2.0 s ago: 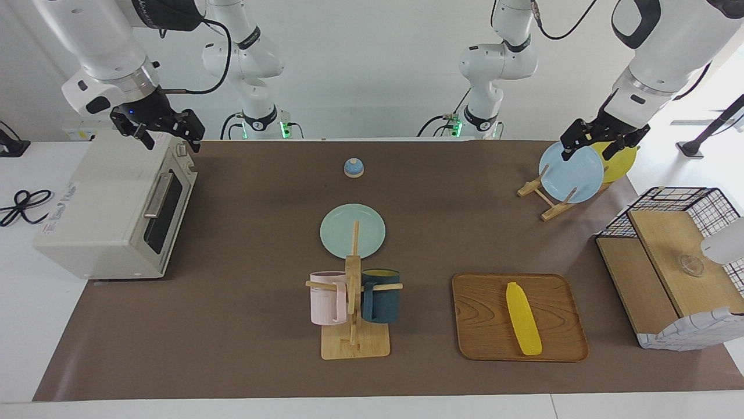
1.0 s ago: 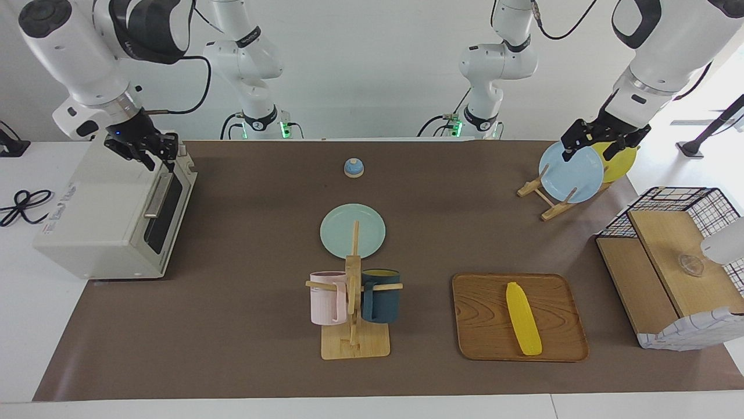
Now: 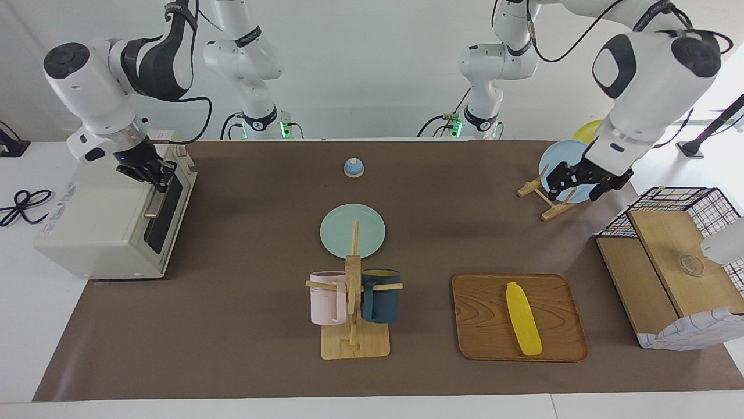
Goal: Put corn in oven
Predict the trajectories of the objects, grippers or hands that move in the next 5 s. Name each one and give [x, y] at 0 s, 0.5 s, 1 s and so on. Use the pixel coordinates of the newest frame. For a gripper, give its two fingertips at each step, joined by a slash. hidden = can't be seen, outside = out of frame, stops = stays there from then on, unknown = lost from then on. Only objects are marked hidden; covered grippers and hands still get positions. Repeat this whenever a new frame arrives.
yellow corn cob: [523, 318] [523, 318] [523, 318] [523, 318] [523, 316] [514, 299] [453, 218] [379, 206] [361, 229] stops
toaster oven door with glass window: [169, 213] [169, 213] [169, 213] [169, 213] [173, 215] [183, 217] [197, 224] [202, 227] stops
robot's left gripper: [557, 194]/[595, 193] [512, 275]/[548, 277] [512, 308]/[548, 311] [509, 319]/[544, 323] [515, 322]/[536, 324] [513, 281]/[534, 284] [420, 211]/[440, 213] [359, 213]/[378, 215] [350, 231]/[368, 233] [347, 230]/[378, 233] [410, 214]/[444, 215]
robot's right gripper: [162, 189]/[162, 189] [161, 191]/[161, 191] [161, 192]/[162, 192] [170, 194]/[171, 194] [191, 201]/[191, 201] [219, 216]/[219, 216] [231, 228]/[232, 228] [236, 232]/[236, 232] [245, 233]/[245, 233] [246, 231]/[269, 229] [262, 223]/[296, 220]

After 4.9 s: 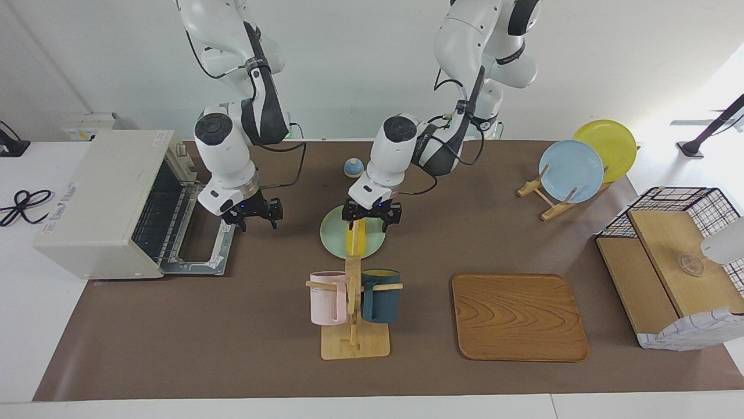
yellow corn cob: [357, 229] [357, 229] [357, 229] [357, 229] [353, 228] [322, 225] [272, 218] [210, 206] [178, 204] [156, 211] [167, 208]
light green plate: [352, 230] [352, 230] [352, 230] [352, 230] [349, 230] [325, 226] [281, 219] [219, 210] [187, 207] [168, 212] [166, 212]
robot's left gripper: [382, 220]/[415, 221] [500, 198]/[536, 197] [559, 153]/[596, 150] [558, 146]/[595, 145] [556, 151]/[593, 150] [560, 163]/[598, 161] stops
robot's right gripper: [249, 228]/[282, 225] [322, 212]/[357, 211] [371, 230]/[400, 231] [378, 234]/[385, 234] [378, 233]/[383, 234] [371, 225]/[372, 225] [317, 220]/[318, 220] [243, 208]/[244, 208] [215, 202]/[216, 203] [193, 209]/[194, 209] [189, 209]/[201, 209]

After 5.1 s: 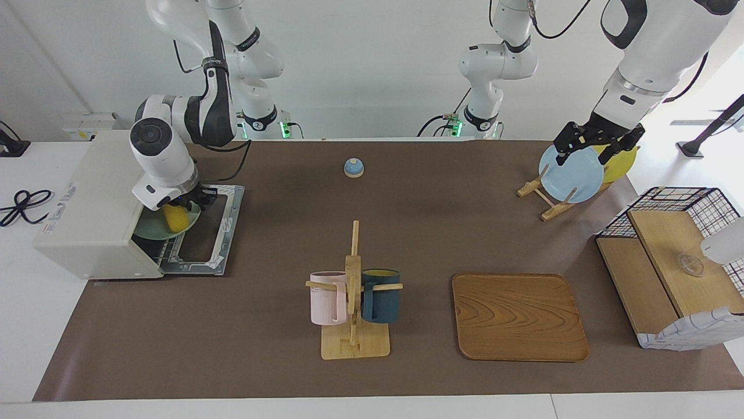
yellow corn cob: [172, 206] [173, 206] [173, 206] [173, 206] [173, 206] [171, 206] [155, 203] hidden hidden hidden hidden
toaster oven door with glass window: [205, 229] [205, 229] [205, 229] [205, 229] [204, 229] [202, 228] [188, 220] [169, 213] stops
robot's right gripper: [189, 209]/[202, 209] [200, 211]/[217, 210] [247, 215]/[249, 215] [250, 217]/[251, 217] [243, 218]/[243, 218] [239, 217]/[239, 217] [214, 199]/[215, 199] [161, 183]/[162, 183] [160, 182]/[160, 181] [144, 158]/[158, 157] [138, 142]/[180, 137]

